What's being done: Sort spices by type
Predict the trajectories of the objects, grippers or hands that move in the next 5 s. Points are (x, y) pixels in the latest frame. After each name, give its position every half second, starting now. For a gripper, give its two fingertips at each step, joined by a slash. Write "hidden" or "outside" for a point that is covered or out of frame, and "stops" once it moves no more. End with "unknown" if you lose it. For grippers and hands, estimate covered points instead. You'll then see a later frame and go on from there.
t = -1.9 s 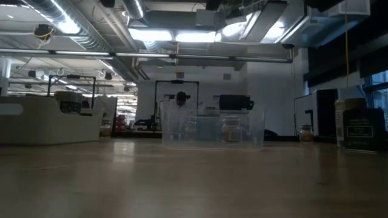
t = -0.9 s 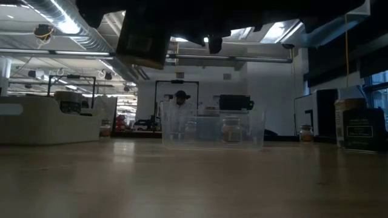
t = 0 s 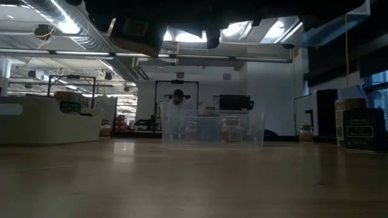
dark rectangular spice tin: (140, 27) (97, 22) (55, 16) (29, 13) hidden hidden hidden hidden hidden hidden hidden
robot's left gripper: (146, 7)/outside (146, 5)/outside outside (20, 9)/outside outside outside outside outside outside outside outside
robot's right gripper: outside/(149, 11) outside/(149, 12) outside outside/(169, 16) (165, 0)/(170, 18) (165, 3)/(171, 20) outside/(171, 17) outside/(169, 11) outside/(169, 14) (159, 4)/(167, 21) (160, 5)/(167, 21)

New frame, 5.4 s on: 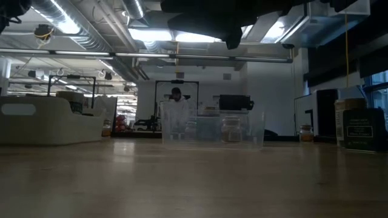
black pepper tin: (364, 130) (364, 130) (364, 130) (364, 130) (364, 130) (364, 130) (364, 130) (364, 130) (360, 130) (355, 129) (327, 125)
robot's left gripper: outside (74, 25)/(65, 4) (104, 42)/(104, 30) (111, 47)/(114, 39) stops
robot's right gripper: (160, 6)/(167, 22) (179, 6)/(185, 14) (209, 54)/(213, 54) (282, 76)/(281, 76) (350, 86)/(350, 83) (372, 93)/(371, 88) (369, 102)/(371, 97) (374, 111)/(381, 101) (370, 132)/(377, 121) (359, 131)/(362, 126) (331, 125)/(331, 125)

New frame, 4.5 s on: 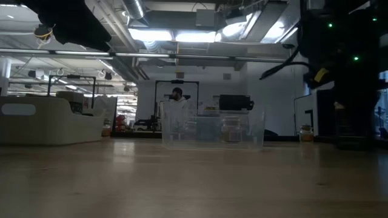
black pepper tin: (355, 129) (327, 125) (292, 82) (240, 54) (209, 74) (203, 102) (198, 120) (194, 124) stops
robot's left gripper: (110, 48)/(111, 40) (110, 48)/(112, 40) (111, 46)/(113, 37) (112, 44)/(112, 33) (111, 43)/(111, 33) (109, 42)/(109, 31) (109, 42)/(109, 32) (110, 43)/(110, 32) (132, 27)/(130, 14) (167, 61)/(168, 50) (182, 86)/(183, 77)
robot's right gripper: (359, 131)/(362, 126) (331, 125)/(331, 125) (293, 80)/(290, 86) (241, 52)/(238, 59) (207, 69)/(206, 73) (209, 109)/(208, 111) (202, 121)/(201, 121) (209, 114)/(205, 116) (274, 102)/(256, 103) (281, 143)/(266, 141) (266, 141)/(257, 136)

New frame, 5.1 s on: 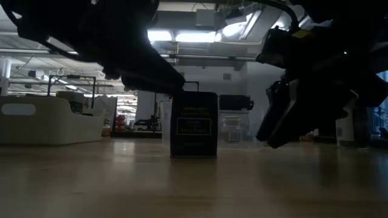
black pepper tin: (194, 124) (193, 124) (148, 95) (90, 58) (33, 22) hidden hidden hidden hidden hidden hidden
robot's left gripper: (181, 92)/(183, 85) (186, 107)/(188, 103) (187, 99)/(187, 96) (136, 36)/(128, 23) (55, 5)/outside outside outside outside outside outside outside
robot's right gripper: (265, 141)/(257, 136) (261, 138)/(255, 133) (259, 137)/(254, 132) (255, 134)/(252, 130) (247, 127)/(247, 124) (246, 127)/(248, 125) (244, 126)/(247, 123) stops

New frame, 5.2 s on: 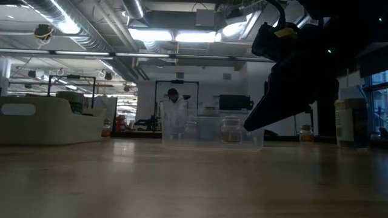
small glass jar of orange spice: (306, 133) (306, 133) (306, 133) (306, 133) (306, 133) (306, 133) (306, 133) (306, 133) (304, 133) (299, 133) (297, 132)
robot's left gripper: outside (50, 41)/(40, 22) (108, 49)/(107, 42) (122, 64)/(123, 63) (123, 78)/(122, 81) (135, 86)/(136, 90) stops
robot's right gripper: (243, 124)/(246, 122) (251, 130)/(249, 129) (262, 70)/(254, 78) (261, 59)/(266, 62) (277, 88)/(286, 86) (291, 101)/(302, 99) (298, 116)/(308, 111) (303, 130)/(313, 124) (299, 132)/(308, 127) (292, 134)/(302, 132) (296, 134)/(304, 132)

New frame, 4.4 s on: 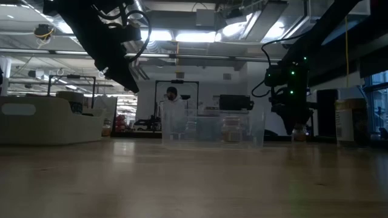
small glass jar of orange spice: (299, 133) (297, 132) (295, 131) (267, 105) (239, 78) (217, 72) (210, 98) (214, 121) (225, 128) (231, 130) (229, 130)
small glass jar of tan spice: (231, 130) (231, 130) (231, 130) (231, 130) (231, 130) (231, 130) (231, 130) (234, 130) (242, 130) (246, 130) (247, 130)
robot's right gripper: (292, 133)/(302, 131) (296, 134)/(304, 132) (291, 131)/(298, 129) (268, 106)/(274, 106) (234, 70)/(238, 73) (213, 59)/(215, 66) (204, 94)/(205, 99) (205, 113)/(206, 117) (222, 124)/(223, 124) (226, 126)/(227, 125) (226, 118)/(227, 117)

